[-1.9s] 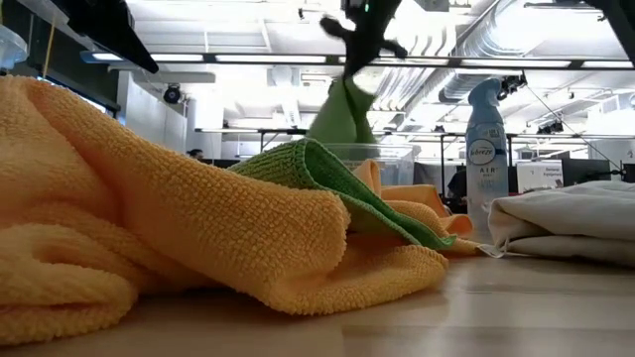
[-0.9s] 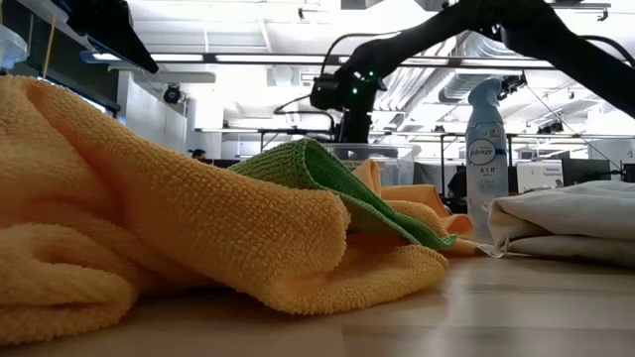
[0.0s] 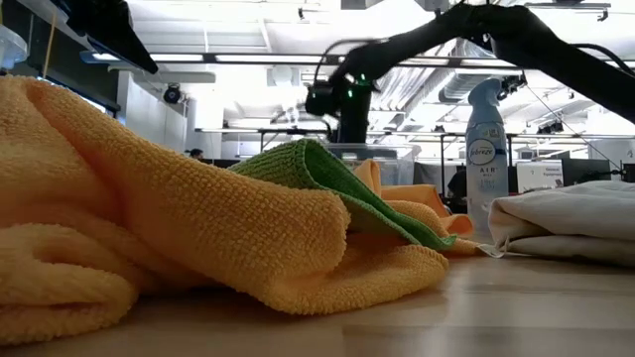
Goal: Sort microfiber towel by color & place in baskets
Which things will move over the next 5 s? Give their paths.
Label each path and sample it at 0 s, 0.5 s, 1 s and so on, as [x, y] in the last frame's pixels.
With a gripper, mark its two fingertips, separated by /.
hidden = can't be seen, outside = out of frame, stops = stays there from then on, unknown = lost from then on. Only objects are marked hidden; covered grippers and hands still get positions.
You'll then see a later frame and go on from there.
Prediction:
orange microfiber towel: [391, 218] [391, 218] [391, 218] [391, 218] [391, 218] [391, 218] [391, 218] [389, 217] [381, 208] [350, 134] [319, 74]
robot's left gripper: [157, 70]/[157, 70] [157, 70]/[157, 70] [154, 76]/[153, 73] [156, 79]/[155, 77] [158, 79]/[157, 76] [163, 74]/[162, 71] [204, 42]/[203, 37] [235, 52]/[235, 48] [236, 56]/[235, 52] outside outside
robot's right gripper: [339, 191]/[349, 191] [355, 125]/[368, 124] [344, 73]/[358, 75] [355, 37]/[369, 41] [430, 48]/[432, 51] [469, 79]/[470, 82] [408, 102]/[421, 113] [365, 155]/[386, 167] [338, 179]/[344, 183] [333, 22]/[334, 22] outside

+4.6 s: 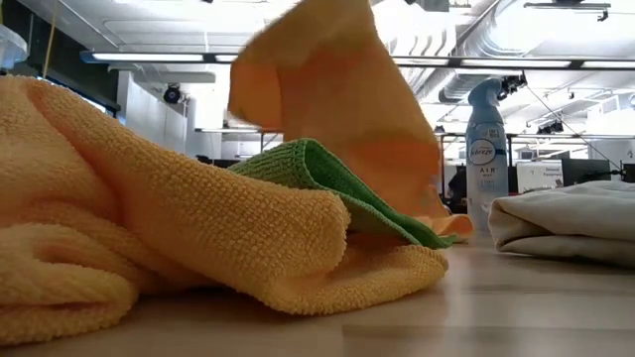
orange microfiber towel: [342, 114] [313, 64] [286, 36] [275, 34] [229, 40] [104, 15] [10, 42] hidden hidden hidden hidden
robot's right gripper: outside outside outside outside outside/[350, 9] [417, 47]/[425, 50] [417, 48]/[423, 50] [418, 49]/[424, 51] [418, 48]/[424, 50] [409, 47]/[416, 50] [406, 45]/[414, 49]

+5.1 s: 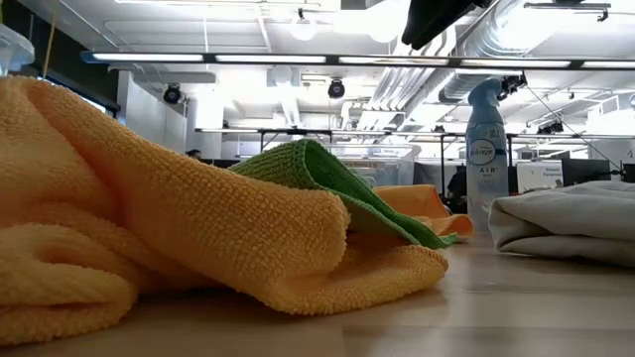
robot's right gripper: [405, 45]/[414, 49] [404, 47]/[413, 51] [399, 44]/[408, 48] [395, 42]/[404, 46] [388, 37]/[398, 42] [386, 36]/[396, 42] [386, 36]/[396, 41] [387, 36]/[396, 42] [388, 37]/[398, 44] [358, 102]/[372, 109] [293, 152]/[307, 162]

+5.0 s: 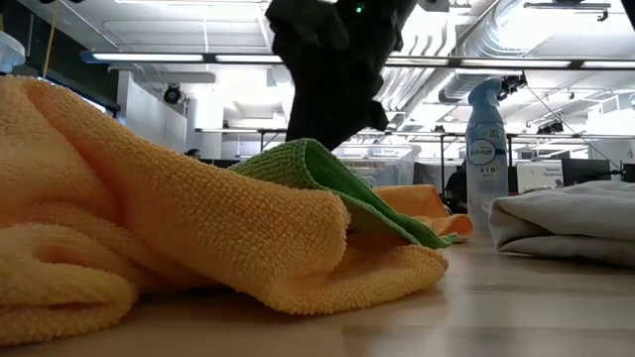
green microfiber towel: [325, 196] [325, 196] [324, 194] [315, 137] [322, 120] [335, 114] [347, 107] [353, 147] [355, 172] [356, 180] [357, 188]
robot's left gripper: outside [104, 6]/outside [143, 30]/[135, 12] [160, 40]/[150, 32] [150, 62]/[142, 51] [161, 59]/[160, 52] [162, 63]/[165, 58] stops
robot's right gripper: [291, 156]/[305, 165] [280, 208]/[294, 212] [286, 188]/[288, 189] [305, 43]/[305, 43] outside [347, 17]/[347, 17] [353, 25]/[353, 25] [341, 99]/[341, 99] [340, 149]/[340, 149] [341, 179]/[341, 179] [347, 206]/[347, 206]

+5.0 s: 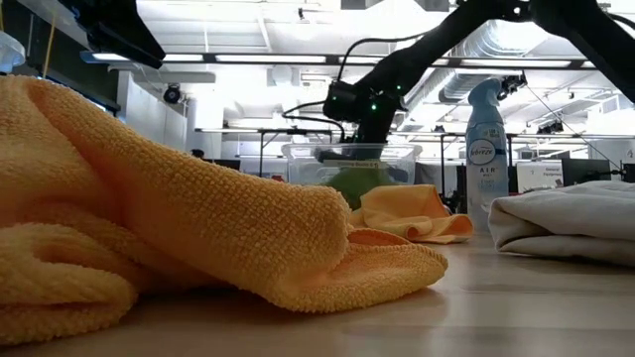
robot's left gripper: [161, 65]/[165, 58] [161, 65]/[164, 57] [160, 66]/[163, 56] [162, 74]/[163, 65] [187, 89]/[188, 80] [195, 95]/[198, 84] [213, 70]/[214, 59] [232, 79]/[235, 69] [240, 87]/[242, 76] [188, 142]/[195, 137] [156, 195]/[168, 192]
robot's right gripper: [347, 206]/[347, 206] [332, 183]/[345, 188] [347, 117]/[360, 123] [349, 65]/[359, 71] [395, 46]/[395, 46] [446, 81]/[446, 81] [479, 120]/[479, 120] [473, 114]/[473, 114] stops

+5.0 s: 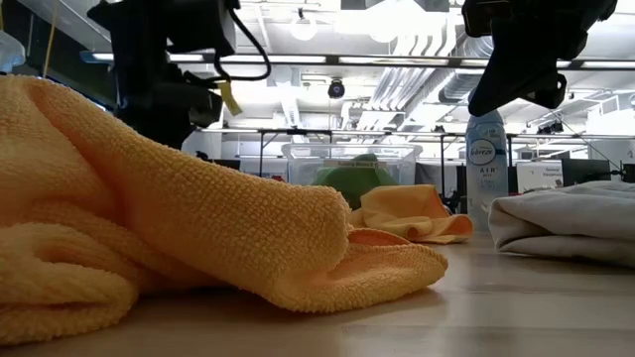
green microfiber towel: hidden hidden hidden hidden [310, 53] [346, 112] [348, 162] stops
robot's left gripper: [156, 195]/[168, 192] [145, 222]/[154, 222] [160, 183]/[160, 183] [246, 25]/[246, 25] [309, 10]/[309, 10] [342, 75]/[342, 75] [347, 145]/[348, 145] [338, 161]/[343, 161] [333, 101]/[341, 99] [300, 57]/[303, 54] [258, 48]/[258, 48]
robot's right gripper: [473, 114]/[473, 114] [468, 113]/[468, 113] [467, 113]/[467, 113] [465, 113]/[465, 113] [449, 107]/[449, 107] [444, 104]/[444, 104] [442, 103]/[442, 103] [441, 102]/[441, 102] [442, 103]/[442, 103] [436, 105]/[436, 105] [425, 118]/[428, 121]

